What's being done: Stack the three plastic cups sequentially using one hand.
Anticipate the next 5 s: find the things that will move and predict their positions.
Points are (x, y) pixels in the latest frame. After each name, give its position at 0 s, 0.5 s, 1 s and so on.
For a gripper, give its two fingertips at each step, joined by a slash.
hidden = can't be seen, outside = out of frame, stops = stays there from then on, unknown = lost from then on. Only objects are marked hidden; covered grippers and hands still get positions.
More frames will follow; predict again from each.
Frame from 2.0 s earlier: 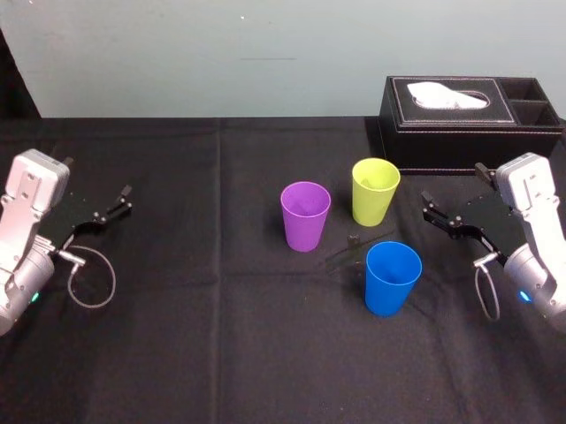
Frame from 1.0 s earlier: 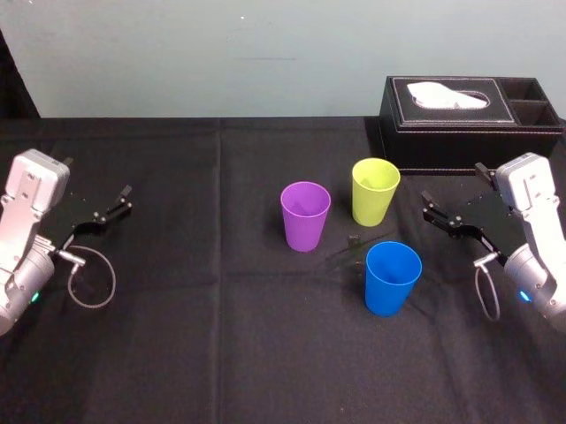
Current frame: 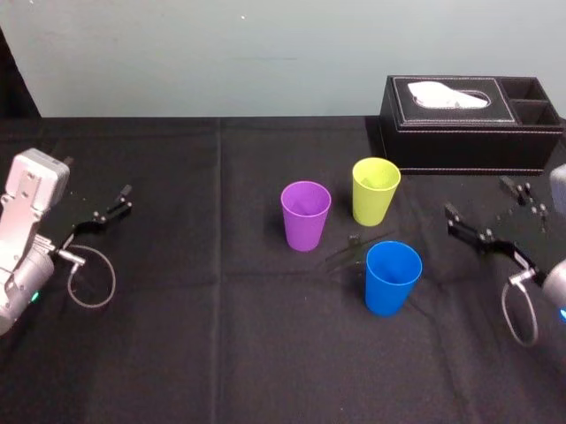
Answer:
blue plastic cup: (392, 277) (392, 277) (392, 277) (392, 277) (392, 277) (392, 277) (392, 277) (391, 277) (394, 266) (403, 204) (394, 152)
robot's right gripper: (448, 206)/(499, 183) (462, 286)/(510, 259) (424, 327)/(467, 293) (398, 324)/(441, 290) (385, 307)/(429, 278) (368, 291)/(412, 263) (358, 280)/(402, 253) (362, 277)/(398, 255) (364, 270)/(397, 249) (375, 202)/(409, 182) (365, 142)/(400, 127)

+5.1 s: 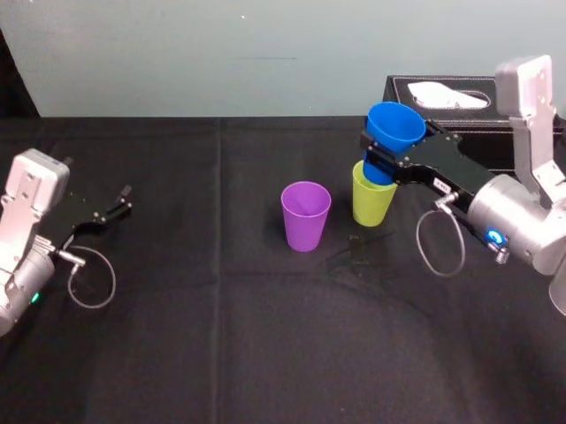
blue plastic cup: (392, 142) (389, 140) (386, 146) (383, 153) (380, 167) (376, 185) stops
robot's right gripper: (364, 136)/(398, 121) (363, 132)/(397, 119) (359, 140)/(392, 127) (359, 145)/(392, 132) (357, 150)/(390, 137) (352, 152)/(397, 134) (354, 163)/(399, 142) (349, 242)/(391, 214) (321, 271)/(363, 238) (304, 262)/(347, 235) (292, 251)/(334, 227)

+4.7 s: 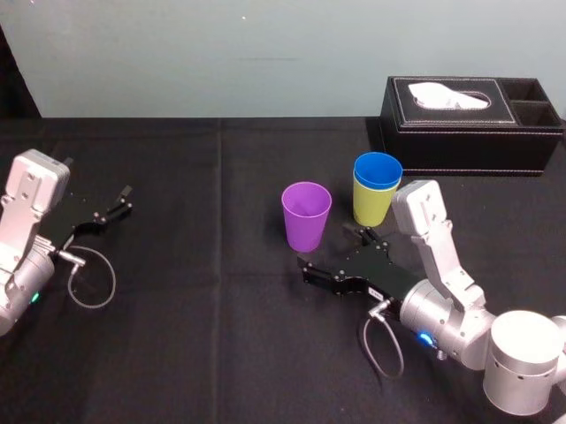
purple plastic cup: (305, 216) (305, 216) (305, 216) (305, 216) (305, 216) (305, 216) (305, 216) (305, 214) (320, 192) (347, 164) (389, 138)
robot's right gripper: (299, 257)/(342, 231) (288, 245)/(331, 223) (285, 234)/(328, 214) (285, 227)/(329, 207) (281, 223)/(325, 204) (275, 219)/(319, 200) (274, 219)/(318, 199) (280, 215)/(312, 201) (286, 203)/(319, 185) (317, 165)/(351, 147) (360, 137)/(395, 123)

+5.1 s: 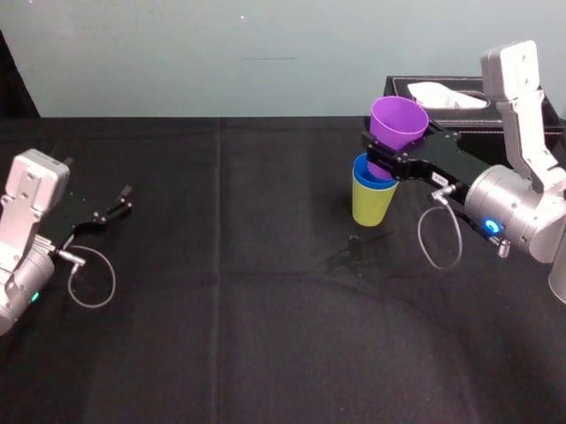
purple plastic cup: (395, 136) (400, 136) (392, 138) (387, 140) (385, 144) (384, 145) (383, 154) (379, 168) (377, 178) stops
robot's right gripper: (365, 136)/(400, 123) (371, 135)/(406, 124) (364, 136)/(398, 126) (359, 140)/(393, 129) (357, 144)/(390, 132) (358, 146)/(391, 135) (353, 148)/(397, 133) (366, 141)/(414, 125) (433, 149)/(485, 139) (437, 206)/(488, 195) (424, 227)/(473, 215)

